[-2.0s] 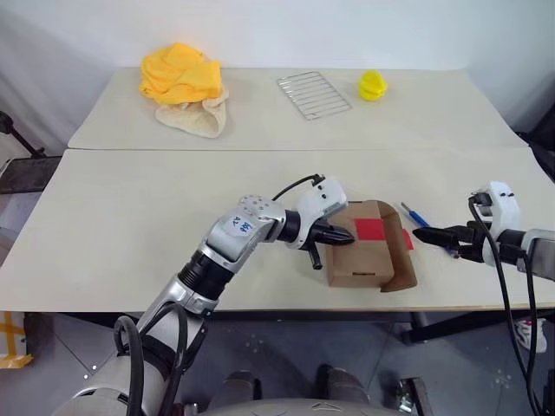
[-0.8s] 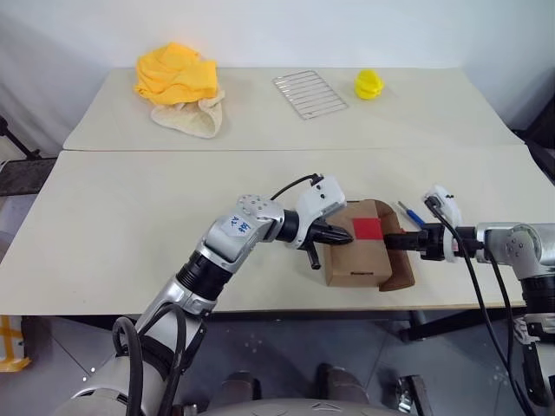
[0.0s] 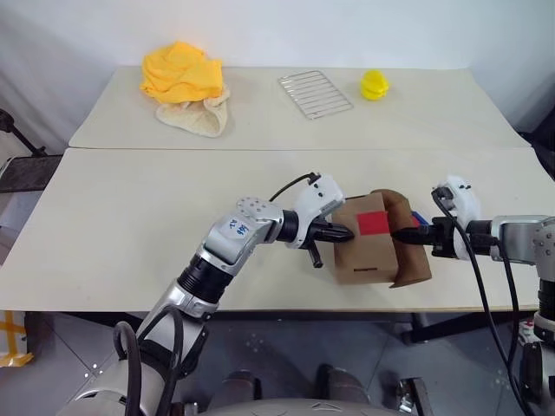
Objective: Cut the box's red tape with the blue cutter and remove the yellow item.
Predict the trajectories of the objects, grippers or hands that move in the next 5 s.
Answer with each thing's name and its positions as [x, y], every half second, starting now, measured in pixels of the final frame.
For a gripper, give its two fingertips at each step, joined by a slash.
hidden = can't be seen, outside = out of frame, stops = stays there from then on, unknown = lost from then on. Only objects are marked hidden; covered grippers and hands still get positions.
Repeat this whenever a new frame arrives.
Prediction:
cardboard box with red tape: [376, 239] [387, 227] [382, 229] [380, 236] [379, 244] [376, 250] [374, 251] [371, 250] [370, 248] [371, 248] [364, 249]
left gripper: [355, 237]/[353, 232] [345, 245]/[344, 242] [332, 244]/[330, 241] [323, 247]/[322, 244] [315, 250]/[314, 246] [309, 250]/[308, 247] [310, 245]/[309, 241] [339, 220]/[337, 216] [345, 229]/[343, 225] [332, 244]/[330, 240] [322, 242]/[320, 237]
right gripper: [391, 235]/[393, 232] [403, 205]/[406, 202] [402, 206]/[406, 203] [409, 216]/[413, 212] [417, 226]/[420, 222] [421, 238]/[423, 235] [405, 240]/[408, 237] [398, 237]/[401, 233] [397, 231]/[401, 228] stops

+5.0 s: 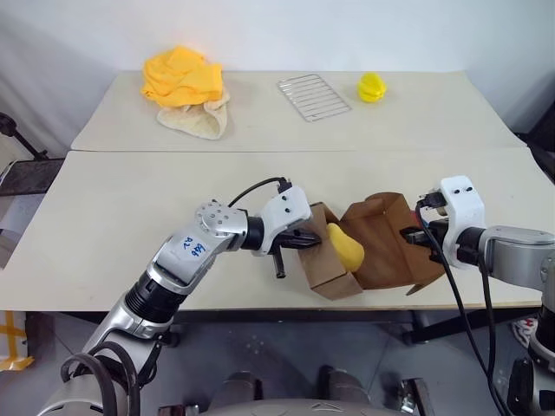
cardboard box with red tape: [364, 249] [358, 250] [361, 253] [355, 254] [355, 254] [342, 252] [353, 253] [356, 255] [353, 254] [356, 253] [351, 249]
yellow plush toy: [341, 251] [335, 252] [338, 252] [335, 254] [334, 254] [324, 250] [336, 251] [339, 253] [332, 255] [314, 262] [309, 255]
left gripper: [322, 242]/[320, 237] [312, 245]/[310, 241] [304, 255]/[303, 250] [305, 252]/[304, 248] [305, 251]/[304, 247] [289, 243]/[288, 238] [244, 176]/[242, 172] [357, 169]/[350, 151] [366, 238]/[363, 196] [328, 266]/[325, 233] [317, 263]/[317, 239]
right gripper: [400, 232]/[403, 229] [397, 233]/[401, 230] [396, 240]/[399, 236] [390, 242]/[393, 239] [380, 237]/[404, 225] [395, 211]/[433, 192] [412, 226]/[445, 200] [400, 228]/[433, 201] [406, 234]/[443, 209] stops

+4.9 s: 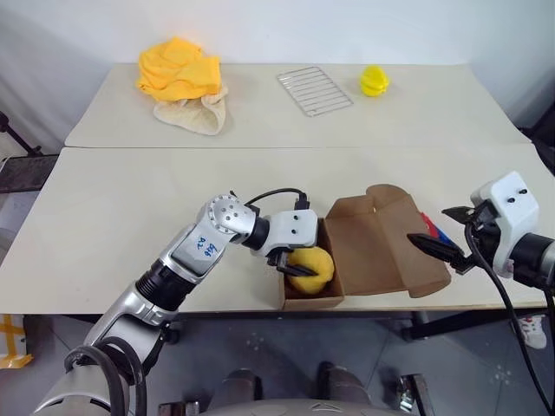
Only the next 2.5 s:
cardboard box with red tape: [356, 252] [335, 237] [315, 223] [293, 207] [284, 204] [278, 205]
yellow plush toy: [310, 264] [306, 219] [303, 174] [246, 116] [173, 156] [153, 178]
left gripper: [318, 274]/[319, 249] [313, 221]/[308, 202] [307, 168]/[297, 156] [245, 107]/[237, 100] [181, 146]/[167, 140] [166, 171]/[145, 163]
right gripper: [407, 235]/[441, 211] [418, 239]/[449, 209] [430, 244]/[457, 206] [443, 233]/[469, 193] [438, 227]/[462, 190] [433, 223]/[453, 186]

